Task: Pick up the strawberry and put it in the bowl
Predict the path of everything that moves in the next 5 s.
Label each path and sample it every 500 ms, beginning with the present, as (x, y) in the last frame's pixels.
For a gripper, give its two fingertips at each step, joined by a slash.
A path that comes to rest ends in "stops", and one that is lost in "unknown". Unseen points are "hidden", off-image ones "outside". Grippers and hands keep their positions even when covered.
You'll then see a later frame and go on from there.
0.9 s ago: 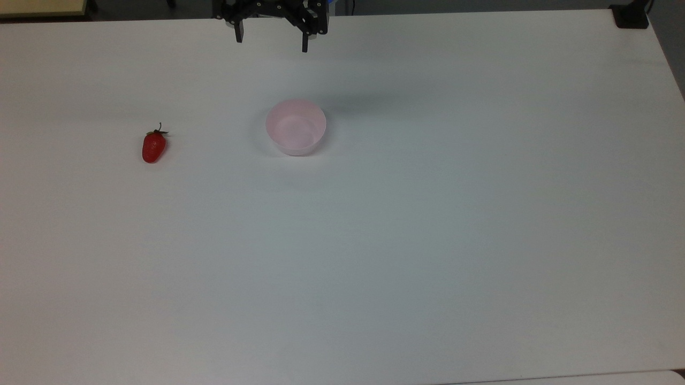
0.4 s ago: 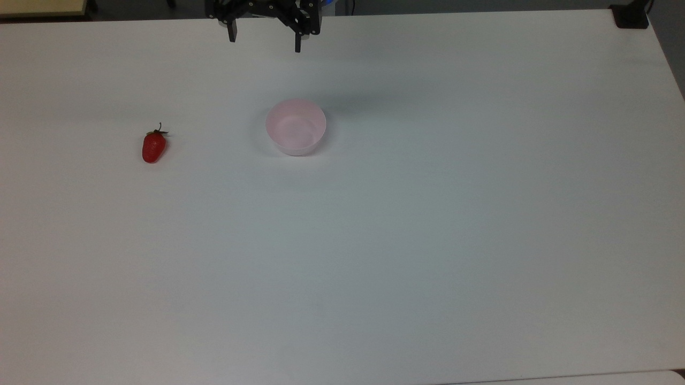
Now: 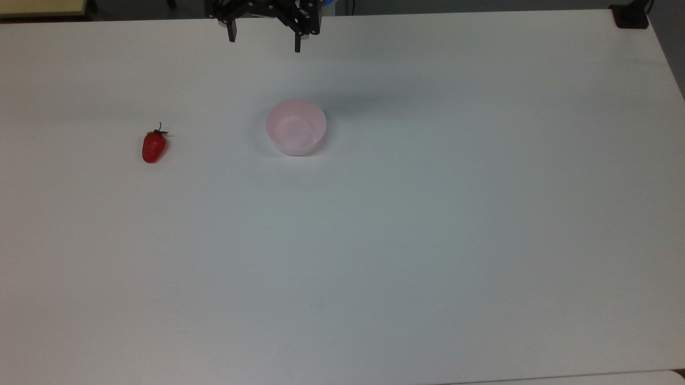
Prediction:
red strawberry: (154, 145) (154, 145) (154, 145) (154, 145) (154, 145) (154, 146) (164, 148) (219, 128) (282, 112) (299, 133) (300, 136)
gripper: (236, 40)/(295, 47) (196, 36)/(253, 48) (134, 31)/(185, 49) (124, 75)/(165, 94) (141, 124)/(178, 141) (153, 148)/(178, 158) (153, 155)/(172, 163) (207, 134)/(230, 138) (282, 110)/(305, 111) (266, 100)/(313, 104) (247, 44)/(303, 50)

